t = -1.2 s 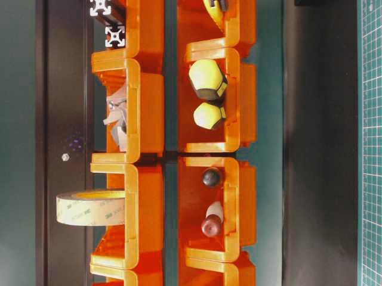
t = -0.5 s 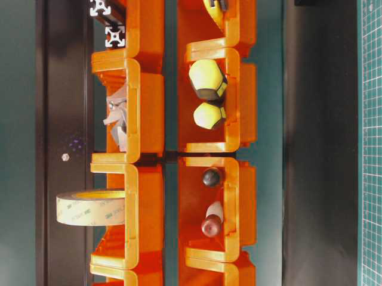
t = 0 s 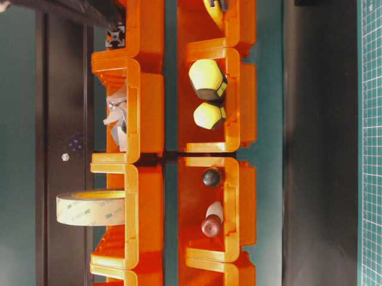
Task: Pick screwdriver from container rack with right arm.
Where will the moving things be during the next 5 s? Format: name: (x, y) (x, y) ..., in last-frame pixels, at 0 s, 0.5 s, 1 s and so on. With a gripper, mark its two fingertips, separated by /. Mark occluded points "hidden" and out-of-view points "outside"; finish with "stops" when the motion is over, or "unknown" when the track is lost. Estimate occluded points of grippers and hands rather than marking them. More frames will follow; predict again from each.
large yellow and black screwdriver: (208, 80) (208, 80) (208, 80) (208, 80) (208, 80) (205, 68) (197, 47) (159, 22) (165, 10) (209, 20) (264, 62)
black robot gripper: (116, 30)/(124, 18) (119, 34)/(139, 24) (138, 53)/(176, 43) (178, 91)/(245, 78) (181, 95)/(242, 85) (188, 77)/(227, 71) (178, 54)/(218, 49) outside outside outside outside

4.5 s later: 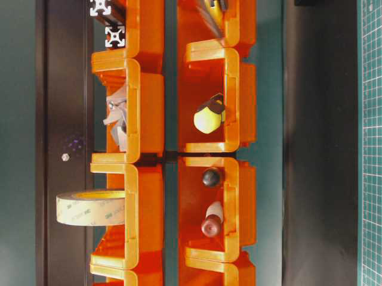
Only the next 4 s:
large yellow and black screwdriver: (209, 20) (264, 62) (319, 104) (367, 139) (377, 172) (380, 224) stops
black robot gripper: outside outside outside (351, 156)/(381, 100) (374, 146)/(381, 111) (364, 130)/(381, 105) (304, 107)/(347, 77) (232, 59)/(267, 48) (220, 30)/(246, 12)

